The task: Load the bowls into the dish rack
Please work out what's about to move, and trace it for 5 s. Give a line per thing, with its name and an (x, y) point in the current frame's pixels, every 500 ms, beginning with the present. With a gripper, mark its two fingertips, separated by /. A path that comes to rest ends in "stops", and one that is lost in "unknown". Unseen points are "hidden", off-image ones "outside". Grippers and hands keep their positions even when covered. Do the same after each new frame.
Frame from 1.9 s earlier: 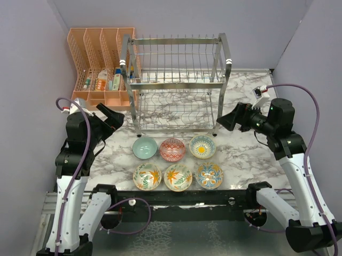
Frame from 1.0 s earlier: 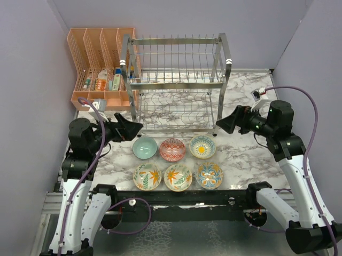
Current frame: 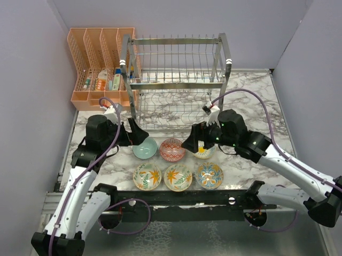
yellow sun-patterned bowl: (203, 147) (203, 147) (203, 147) (203, 147) (203, 147) (204, 146) (208, 144) (200, 147) (184, 156) (165, 158) (153, 145)
robot's left gripper: (132, 134)/(148, 134) (125, 133)/(142, 133) (125, 134)/(142, 133) (125, 134)/(142, 133) (124, 133)/(142, 133) (123, 133)/(141, 133) (123, 133)/(141, 133) (123, 133)/(140, 133) (122, 131)/(140, 130) (116, 122)/(135, 122) (111, 117)/(131, 118)
robot's right gripper: (183, 144)/(197, 137) (189, 152)/(206, 146) (192, 155)/(206, 149) (190, 153)/(201, 147) (190, 153)/(198, 149) (193, 151)/(198, 148) (198, 148)/(199, 147) (190, 146)/(191, 146) (177, 156)/(178, 156) (163, 162)/(164, 162) (149, 151)/(150, 151)

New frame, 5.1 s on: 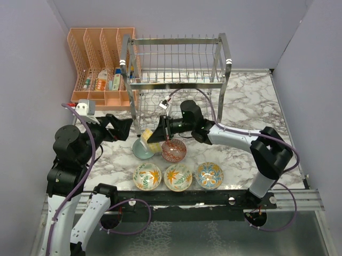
yellow sun-patterned bowl: (151, 141) (150, 127) (149, 105) (146, 93) stops
robot's left gripper: (111, 117)/(131, 118) (112, 116)/(132, 118) (112, 115)/(132, 117) (112, 116)/(133, 118) (112, 117)/(133, 119) (113, 117)/(133, 120) (113, 118)/(133, 120) (113, 118)/(133, 120) (113, 120)/(133, 122) (112, 122)/(132, 123) (113, 127)/(132, 127)
robot's right gripper: (148, 141)/(148, 141) (148, 126)/(149, 126) (148, 103)/(148, 103) (144, 91)/(144, 91) (146, 88)/(146, 88) (146, 88)/(147, 88) (146, 89)/(148, 90) (150, 95)/(152, 97) (153, 107)/(154, 108) (153, 138)/(154, 138) (156, 154)/(162, 151)

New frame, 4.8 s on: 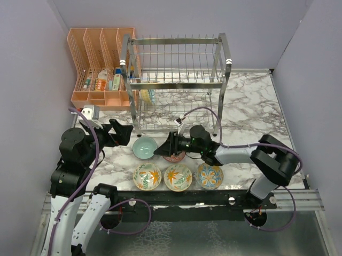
red and blue patterned bowl: (174, 150) (174, 150) hidden hidden hidden (165, 148) (156, 146) (151, 145) (149, 133) (148, 115) (148, 101)
robot's left gripper: (112, 125)/(132, 125) (113, 127)/(132, 128) (112, 128)/(131, 129) (111, 128)/(131, 129) (112, 128)/(131, 128) (112, 128)/(131, 128) (111, 123)/(131, 124) (110, 122)/(130, 122) (108, 120)/(129, 121) stops
robot's right gripper: (154, 152)/(158, 151) (154, 156)/(162, 153) (162, 159)/(170, 155) (167, 151)/(169, 151) (165, 151)/(166, 150) (156, 155)/(157, 154) (147, 150)/(148, 149) (144, 149)/(144, 149) (144, 132)/(145, 132) (145, 111)/(145, 111) (146, 98)/(147, 98)

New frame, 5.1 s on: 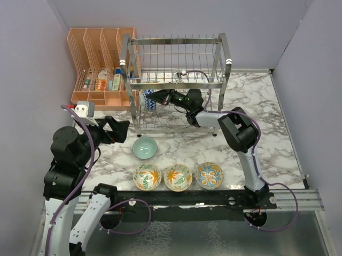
red and blue patterned bowl: (148, 99) (152, 95) (157, 90) (158, 90) (156, 93) stops
robot's right gripper: (147, 96)/(147, 96) (152, 89)/(152, 89) (156, 85)/(156, 85) (158, 84)/(158, 84) (157, 86)/(157, 87) (157, 86)/(157, 88) (156, 86)/(157, 89) (157, 87)/(157, 88) (155, 94)/(154, 97) (158, 116)/(159, 118) (157, 143)/(160, 144)

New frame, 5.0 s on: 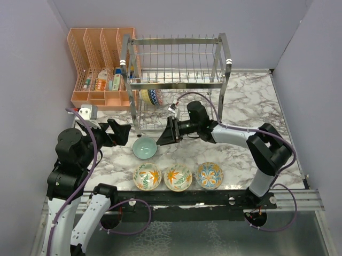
plain teal bowl: (145, 148) (145, 148) (145, 148) (145, 148) (145, 148) (145, 148) (147, 147) (148, 151) (146, 155) (146, 148) (148, 129)
robot's left gripper: (109, 123)/(129, 124) (108, 124)/(129, 125) (106, 125)/(127, 126) (83, 121)/(107, 119) (74, 124)/(99, 121) (75, 126)/(100, 122) (76, 126)/(101, 122) stops
robot's right gripper: (157, 143)/(160, 144) (156, 161)/(161, 160) (144, 168)/(150, 164) (133, 159)/(142, 153) (131, 159)/(139, 153) (137, 159)/(141, 155) (141, 155)/(142, 154) (139, 158)/(139, 157) (141, 159)/(142, 158) (141, 149)/(142, 149) (145, 126)/(145, 126)

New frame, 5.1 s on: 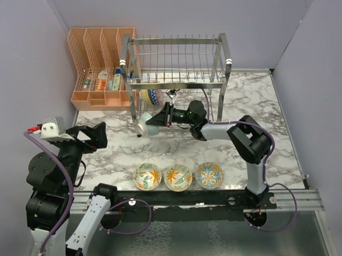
plain teal bowl: (148, 124) (146, 109) (150, 99) (154, 97) (156, 94) (161, 86) (166, 81) (167, 84) (167, 86) (166, 85) (168, 91)
robot's left gripper: (79, 125)/(103, 122) (82, 124)/(106, 120) (87, 122)/(111, 119) stops
robot's right gripper: (146, 123)/(146, 123) (146, 106)/(146, 106) (152, 94)/(152, 94) (156, 92)/(156, 92) (158, 89)/(158, 89) (163, 81)/(162, 81) (169, 74)/(169, 74) (170, 77)/(169, 78) (169, 81)/(169, 81) (167, 80)/(167, 81) (166, 84)/(166, 85)

